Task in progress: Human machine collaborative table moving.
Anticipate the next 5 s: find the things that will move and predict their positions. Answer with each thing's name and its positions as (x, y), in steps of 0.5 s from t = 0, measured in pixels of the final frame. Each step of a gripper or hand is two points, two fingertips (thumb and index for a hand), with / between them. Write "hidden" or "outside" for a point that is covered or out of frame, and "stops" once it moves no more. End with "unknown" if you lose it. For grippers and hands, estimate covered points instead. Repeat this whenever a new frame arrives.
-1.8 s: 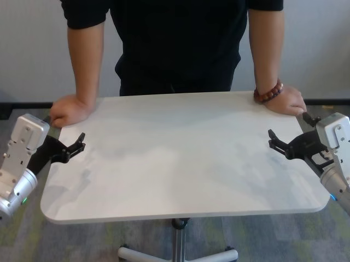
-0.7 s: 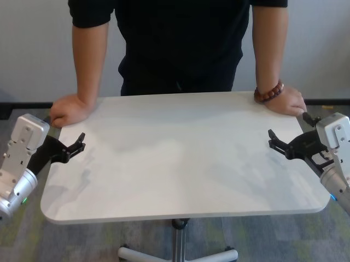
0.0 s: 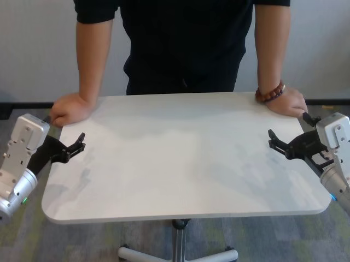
left gripper: (49, 117)/(84, 134) (49, 117)/(84, 134) (49, 117)/(84, 134) (49, 117)/(84, 134) (48, 117)/(83, 133) (44, 123)/(79, 145) (40, 132)/(75, 160) (43, 153)/(74, 187) (46, 174)/(72, 213) (58, 200)/(75, 242) (68, 207)/(81, 248)
right gripper: (305, 114)/(270, 130) (305, 114)/(270, 130) (305, 114)/(270, 130) (305, 114)/(270, 130) (305, 114)/(270, 130) (300, 115)/(264, 138) (293, 121)/(258, 149) (281, 140)/(251, 173) (269, 159)/(243, 197) (267, 175)/(244, 213) (268, 186)/(248, 223)

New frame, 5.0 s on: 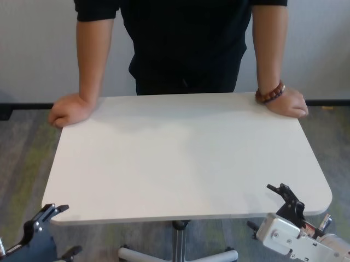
left gripper: (68, 207)/(81, 248) (76, 207)/(89, 246) (83, 210)/(94, 246) (89, 212)/(99, 246) (91, 212)/(100, 245) (98, 219)/(104, 251) (98, 214)/(104, 245) (97, 210)/(104, 239) (96, 202)/(101, 230) (91, 195)/(96, 223) (88, 192)/(94, 220)
right gripper: (268, 186)/(248, 223) (270, 188)/(252, 225) (270, 191)/(255, 227) (270, 193)/(259, 229) (269, 193)/(261, 228) (262, 196)/(260, 231) (267, 194)/(265, 228) (272, 192)/(271, 225) (274, 190)/(272, 222) (273, 188)/(271, 220) (273, 187)/(271, 219)

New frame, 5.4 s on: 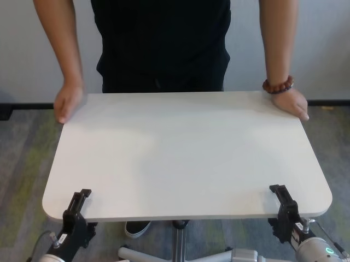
hand on the right: (307, 118)/(306, 113) (306, 121)/(307, 115) (306, 124)/(308, 118) (306, 126)/(308, 119) (306, 127)/(308, 120) (307, 127)/(308, 120) (307, 128)/(309, 121) (307, 128)/(309, 120) (307, 127)/(309, 120) (306, 126)/(308, 119) (304, 126)/(306, 121)

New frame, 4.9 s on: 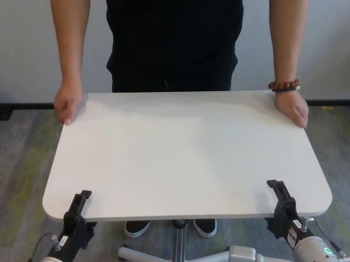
left gripper: (87, 192)/(93, 220) (87, 192)/(93, 220) (87, 192)/(93, 220) (87, 192)/(93, 220) (87, 192)/(93, 220) (87, 192)/(93, 220) (87, 193)/(93, 218) (88, 195)/(92, 212) (89, 196)/(92, 207) stops
right gripper: (271, 182)/(267, 214) (271, 182)/(267, 214) (271, 184)/(268, 212) (270, 188)/(268, 206) (270, 191)/(269, 201) stops

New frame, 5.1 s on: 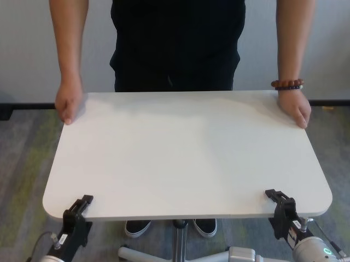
white rolling table: (185, 160) (185, 160) (185, 160) (185, 160) (185, 158) (186, 154) (190, 143) (193, 134) (196, 131) (199, 128) (201, 126)
left gripper: (89, 197)/(91, 206) (89, 197)/(91, 206) (89, 197)/(91, 206) (89, 197)/(92, 205) (91, 194)/(93, 203) (92, 190)/(95, 199) (96, 176)/(98, 185) (102, 166)/(104, 175) (107, 160)/(109, 169) (113, 156)/(115, 165) (120, 155)/(121, 164)
right gripper: (270, 191)/(269, 200) (270, 191)/(269, 200) (270, 191)/(269, 200) (270, 191)/(269, 200) (270, 188)/(269, 197) (272, 183)/(270, 192) (276, 169)/(274, 178) (278, 158)/(276, 167) (280, 154)/(278, 164) (281, 150)/(280, 159) (283, 147)/(282, 156)
hand on the left: (68, 123)/(62, 120) (68, 123)/(62, 120) (68, 123)/(62, 120) (67, 123)/(62, 120) (67, 121)/(62, 118) (68, 117)/(63, 115) (70, 107)/(64, 105) (75, 96)/(66, 94) (80, 91)/(71, 90) (84, 89)/(75, 88) (88, 88)/(79, 87)
hand on the right: (305, 127)/(308, 121) (305, 127)/(308, 121) (305, 128)/(308, 121) (305, 127)/(308, 120) (303, 124)/(306, 118) (303, 120)/(306, 115) (307, 109)/(310, 104) (309, 100)/(313, 94) (311, 97)/(314, 91) (311, 93)/(315, 88) (312, 89)/(315, 84)

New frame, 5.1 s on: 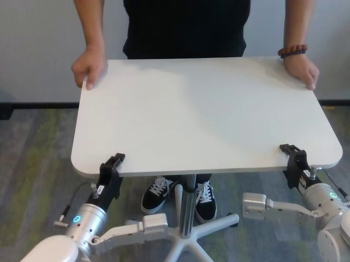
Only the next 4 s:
left gripper: (121, 155)/(122, 164) (125, 151)/(127, 159) (126, 150)/(128, 159) (127, 152)/(129, 161) (129, 156)/(130, 164) (131, 157)/(132, 166) stops
hand on the left: (89, 88)/(80, 87) (93, 83)/(83, 81) (95, 81)/(85, 78) (96, 82)/(87, 80) (97, 87)/(87, 85) (97, 88)/(88, 86) stops
hand on the right: (312, 88)/(316, 83) (312, 88)/(316, 82) (311, 90)/(315, 84) (310, 93)/(313, 87) (308, 95)/(311, 90) stops

